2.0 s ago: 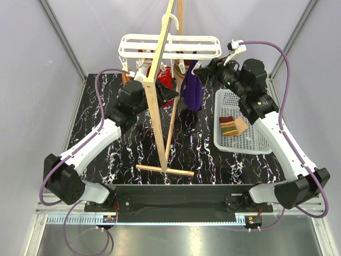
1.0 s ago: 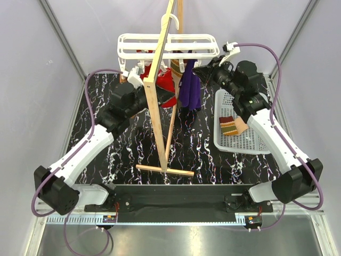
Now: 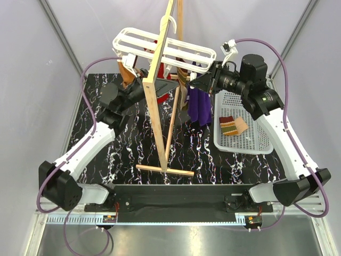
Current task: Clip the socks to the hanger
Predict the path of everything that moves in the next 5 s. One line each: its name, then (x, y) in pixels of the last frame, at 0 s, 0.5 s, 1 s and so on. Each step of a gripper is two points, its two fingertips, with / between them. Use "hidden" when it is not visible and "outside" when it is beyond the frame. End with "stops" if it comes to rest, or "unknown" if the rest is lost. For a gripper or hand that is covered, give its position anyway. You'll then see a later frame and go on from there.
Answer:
striped sock: (233, 126) (233, 126) (233, 126) (233, 126) (233, 126) (233, 126) (233, 126) (233, 126) (235, 125) (233, 124) (199, 133)
white plastic clip hanger: (164, 51) (165, 51) (169, 49) (170, 47) (179, 48) (174, 50) stops
wooden stand: (161, 96) (161, 96) (161, 96) (162, 96) (181, 96) (167, 97) stops
red socks: (159, 76) (153, 81) (157, 76) (158, 76) (170, 75) (160, 79) (157, 77) (162, 78) (165, 81) (160, 78) (162, 78)
orange socks: (128, 77) (130, 81) (136, 69) (129, 74) (141, 62) (128, 76) (128, 77) (140, 78) (140, 77) (127, 77) (133, 76)
robot's left gripper: (178, 82)/(178, 82) (186, 79)/(188, 77) (190, 76)/(191, 74) (192, 74)/(192, 74) (191, 77)/(191, 77) (188, 75)/(188, 75) stops
robot's right gripper: (191, 83)/(192, 83) (189, 87)/(190, 87) (189, 87)/(190, 87) (188, 88)/(192, 87) (222, 98)/(234, 100) (225, 100)/(238, 103) (232, 115)/(238, 117) (225, 125)/(232, 126) (230, 126)/(230, 126) (239, 119)/(239, 119) (199, 139)/(199, 139)

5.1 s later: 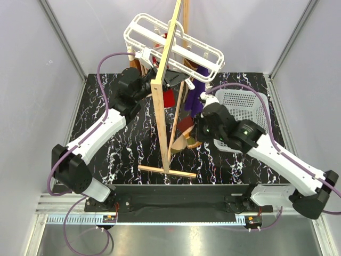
striped sock: (187, 136) (190, 114) (192, 105) (192, 102) (191, 102) (190, 103) (190, 101) (189, 100) (189, 101) (190, 104) (193, 101)
red socks: (164, 79) (161, 75) (162, 77) (161, 74) (163, 76) (163, 77) (161, 75) (161, 75) (161, 72) (160, 71) (160, 76)
orange socks: (137, 76) (129, 74) (138, 74) (133, 72) (131, 72) (129, 73) (131, 73) (133, 72) (134, 71) (133, 73) (132, 79)
robot's left gripper: (187, 76)/(187, 75) (186, 76)/(187, 76) (186, 76)/(187, 76) (186, 76)/(187, 76) (186, 76)/(187, 75) (186, 76)/(187, 75) (187, 76)/(187, 76) (187, 76)/(187, 76) (186, 81)/(188, 77) (179, 89)/(183, 83) (163, 100)/(166, 97)
robot's right gripper: (192, 134)/(192, 134) (194, 113)/(194, 113) (198, 106)/(198, 106) (197, 101)/(197, 101) (197, 106)/(197, 106) (196, 104)/(196, 104) (196, 104)/(196, 104) (194, 99)/(194, 99) (193, 99)/(193, 99) (191, 98)/(200, 98) (194, 109)/(210, 107)

